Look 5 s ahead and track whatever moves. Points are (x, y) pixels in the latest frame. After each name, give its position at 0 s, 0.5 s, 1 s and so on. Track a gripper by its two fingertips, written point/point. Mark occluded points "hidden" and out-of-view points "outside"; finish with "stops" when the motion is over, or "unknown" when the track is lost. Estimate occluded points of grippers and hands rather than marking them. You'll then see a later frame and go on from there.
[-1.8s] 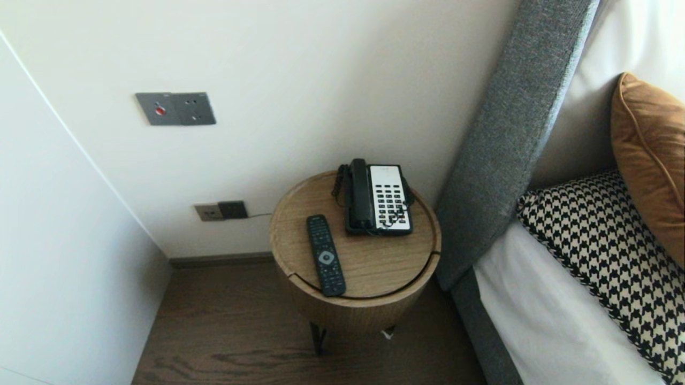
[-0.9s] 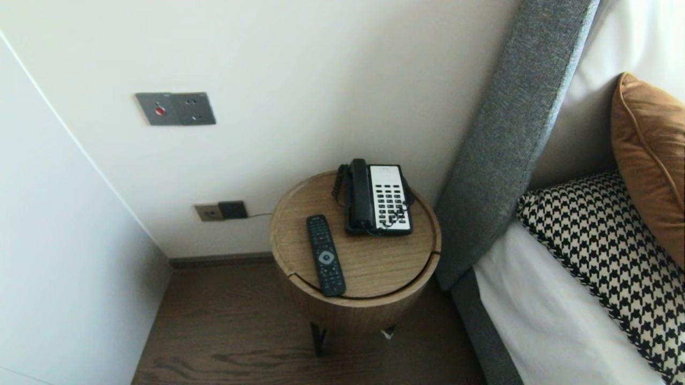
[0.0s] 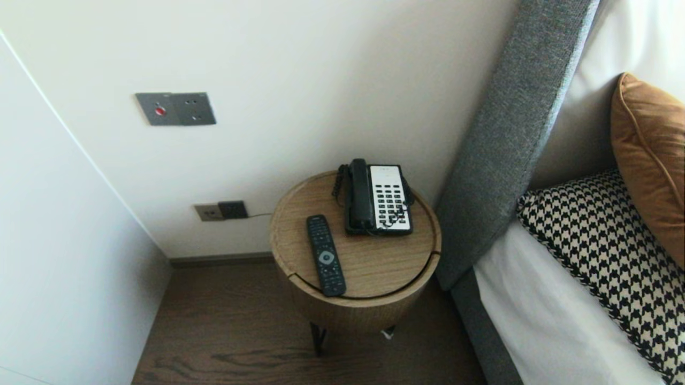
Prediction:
wooden drawer with curved front: (358, 267) (358, 267) (358, 267) (358, 267) (358, 267) (358, 267) (358, 267) (358, 267) (358, 268) (359, 273) (363, 287)
robot's left gripper: outside (12, 379)/(14, 379) (100, 324)/(101, 324) (212, 308)/(213, 308) (300, 290)/(301, 290) (345, 294)/(346, 294) (362, 289)/(363, 289) (366, 287)/(367, 287) (364, 291)/(365, 291) (363, 302)/(364, 302) (365, 318)/(366, 318)

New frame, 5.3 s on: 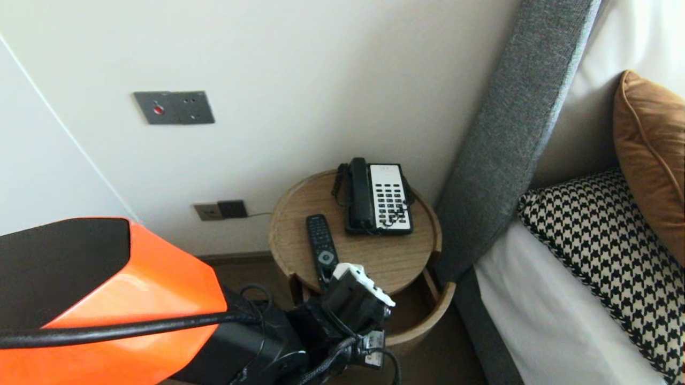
wooden drawer with curved front: (366, 297) (370, 311) (375, 327) (378, 338) stops
robot's left gripper: (364, 333)/(365, 333) (368, 358)/(369, 359) (366, 375)/(367, 376) outside outside (320, 306)/(321, 306) (294, 253)/(301, 251) (281, 252)/(312, 233) (292, 268)/(332, 248) (300, 260)/(345, 244) (305, 259)/(350, 244)

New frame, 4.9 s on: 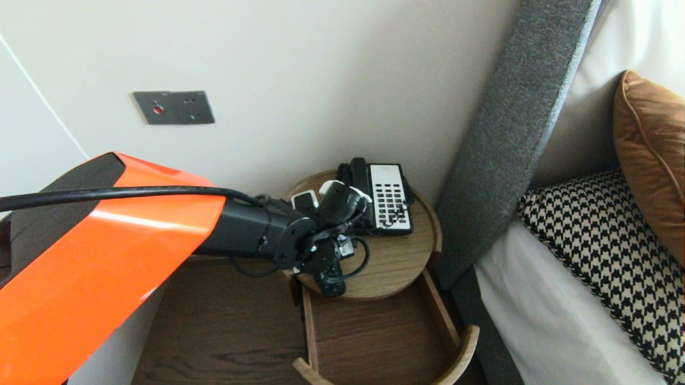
black remote control: (325, 256) (325, 256) (325, 256) (325, 256) (325, 256) (326, 256) (331, 255) (348, 247) (375, 240) (408, 280) (420, 327)
robot's left gripper: (304, 258)/(349, 243) (303, 253)/(347, 240) (303, 255)/(348, 242) (298, 253)/(344, 243) (302, 252)/(347, 243) (311, 252)/(340, 247) (319, 251)/(341, 248) (330, 233)/(354, 230) (361, 224)/(391, 225) (406, 252)/(435, 269) (418, 298)/(442, 326)

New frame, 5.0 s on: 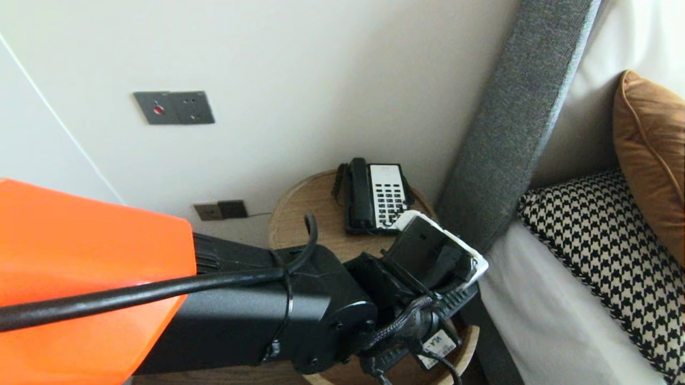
black remote control: (420, 327) (411, 335) (402, 343) (395, 350) (382, 351) (375, 348) stops
robot's left gripper: (418, 298)/(442, 326) (412, 322)/(431, 354) (401, 324)/(418, 352) (396, 326)/(413, 352) (386, 331)/(401, 355) (379, 330)/(394, 353) (376, 332)/(391, 354) (375, 332)/(389, 353) (371, 322)/(394, 357) (368, 305)/(398, 348) (357, 293)/(393, 342)

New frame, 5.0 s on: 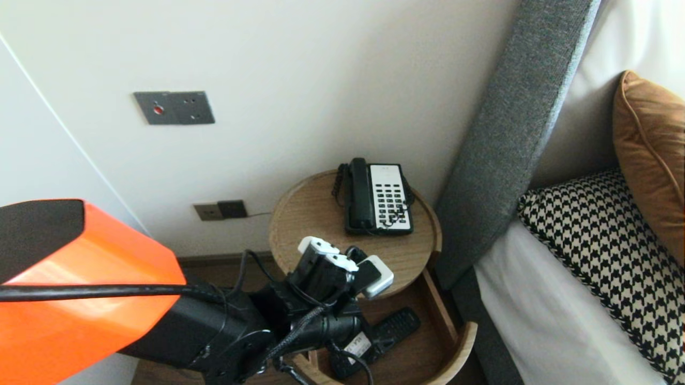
black remote control: (374, 343) (374, 343) (374, 343) (374, 343) (374, 343) (374, 343) (373, 341) (370, 331) (365, 313) (360, 295) hidden
wooden drawer with curved front: (378, 336) (378, 336) (378, 336) (378, 336) (378, 336) (378, 336) (377, 334) (374, 324) (369, 306) (363, 285) (359, 274)
robot's left gripper: (357, 293)/(393, 342) (353, 305)/(370, 326) (339, 333)/(340, 334) outside outside outside outside outside (331, 359)/(331, 360) (333, 332)/(333, 332) (329, 318)/(330, 319)

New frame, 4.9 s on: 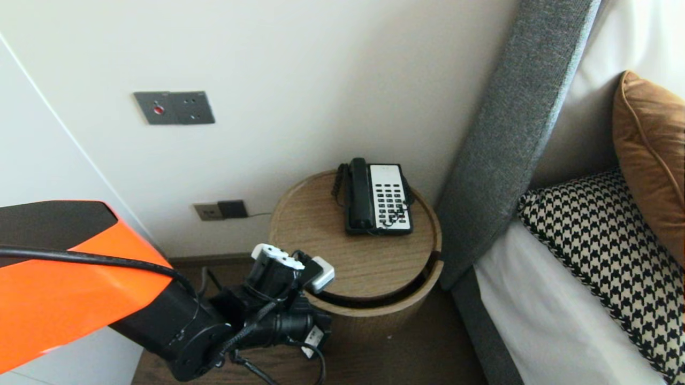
robot's left gripper: (330, 319)/(331, 320) (327, 310)/(328, 310) (325, 309)/(326, 309) (308, 336)/(309, 337) (282, 336)/(283, 337) (219, 319)/(219, 319) (108, 329)/(109, 329) outside outside outside outside

